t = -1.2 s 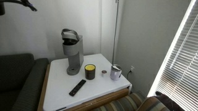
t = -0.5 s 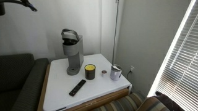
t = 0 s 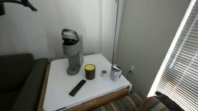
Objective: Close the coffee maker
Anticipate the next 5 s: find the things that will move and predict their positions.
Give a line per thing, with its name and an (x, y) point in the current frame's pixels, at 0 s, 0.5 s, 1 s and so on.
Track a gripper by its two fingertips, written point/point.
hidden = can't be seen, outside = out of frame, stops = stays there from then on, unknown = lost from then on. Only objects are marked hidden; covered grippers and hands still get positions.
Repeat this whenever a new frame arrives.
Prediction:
gripper: outside (2, 54)/outside (23, 47)/(14, 38) (25, 47)/(15, 38) (45, 38)/(34, 32) (58, 32)/(46, 29) (58, 29)/(45, 26) (64, 23)/(53, 23) (67, 25)/(65, 25) (67, 26)/(67, 26) (66, 26)/(66, 26)

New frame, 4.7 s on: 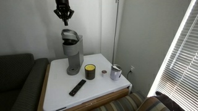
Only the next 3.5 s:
gripper: (67, 26)/(67, 26) (66, 27)/(66, 27) (65, 33)/(65, 33) (64, 37)/(63, 37) (61, 42)/(61, 42) (60, 43)/(60, 43) (58, 40)/(58, 40) (51, 34)/(51, 33)

